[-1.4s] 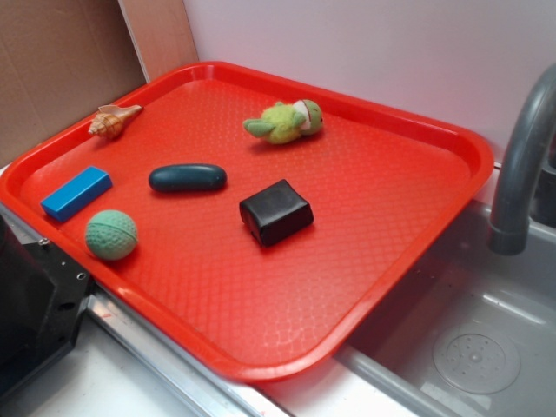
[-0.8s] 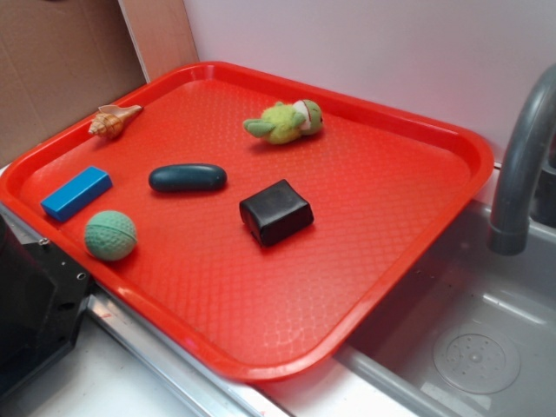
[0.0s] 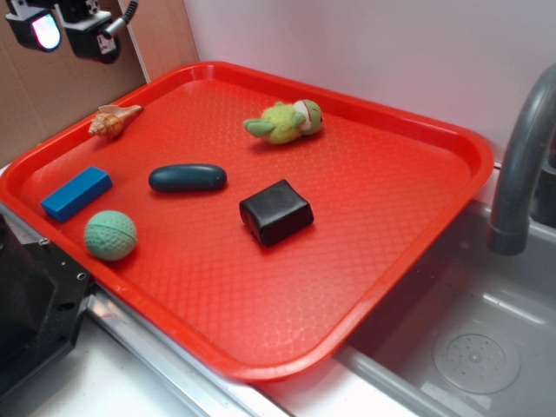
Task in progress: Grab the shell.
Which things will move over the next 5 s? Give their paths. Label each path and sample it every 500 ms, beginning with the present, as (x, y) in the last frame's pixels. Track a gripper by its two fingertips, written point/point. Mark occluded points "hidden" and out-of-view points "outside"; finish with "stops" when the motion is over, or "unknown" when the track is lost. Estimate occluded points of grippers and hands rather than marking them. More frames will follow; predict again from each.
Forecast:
orange spiral seashell: (112, 121) (112, 121) (112, 121) (112, 121) (116, 121) (123, 118) (125, 117) (127, 117) (127, 116) (126, 117) (119, 112)
robot's right gripper: (54, 48)/(103, 58) (55, 49)/(104, 58) (72, 79)/(124, 94) (90, 110)/(133, 127) (97, 126)/(136, 146) (97, 131)/(126, 144) (91, 120)/(105, 126) (87, 103)/(106, 111) (80, 99)/(121, 117) (96, 118)/(136, 137) (109, 117)/(143, 133)

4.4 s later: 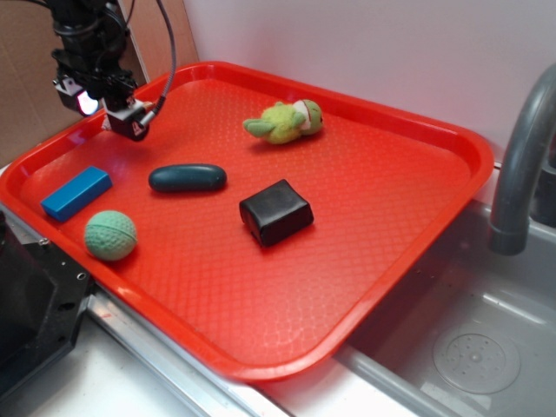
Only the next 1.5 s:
orange spiral seashell: (127, 116) (122, 115) (108, 101) (93, 87)
robot's right gripper: (92, 113)/(133, 132) (107, 117)/(144, 135) (109, 118)/(139, 132) (87, 92)/(115, 106)

